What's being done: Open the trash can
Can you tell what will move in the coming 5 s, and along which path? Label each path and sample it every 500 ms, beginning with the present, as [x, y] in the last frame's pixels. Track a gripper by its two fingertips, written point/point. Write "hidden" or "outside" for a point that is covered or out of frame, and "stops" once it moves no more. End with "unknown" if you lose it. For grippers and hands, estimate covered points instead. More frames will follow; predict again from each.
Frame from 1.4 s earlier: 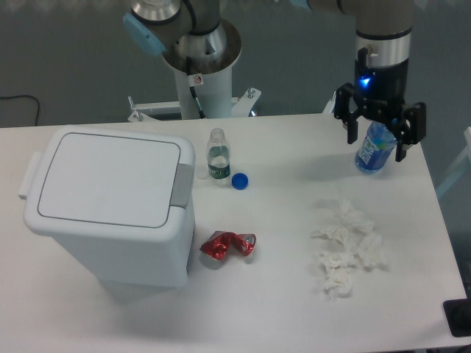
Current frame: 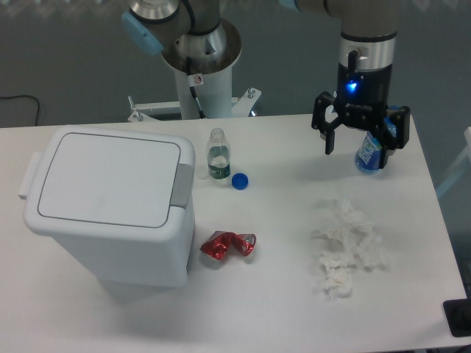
gripper: [380, 166]/[330, 153] [368, 167]/[315, 157] [332, 179]/[277, 173] [302, 182]/[245, 176] [268, 190]/[212, 181] [251, 194]/[196, 183] [242, 197]/[188, 185] [240, 198]/[186, 186] stops

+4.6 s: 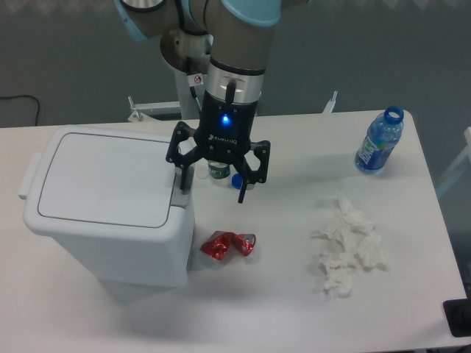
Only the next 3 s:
white trash can lid: [109, 179] [109, 179] [109, 179] [109, 179] [106, 175] [62, 155] [38, 143]
gripper: [238, 200]/[185, 188] [239, 200]/[186, 188] [238, 200]/[185, 188] [239, 200]/[186, 188] [238, 202]/[186, 190] [245, 199]/[190, 187] [274, 193]/[216, 183]

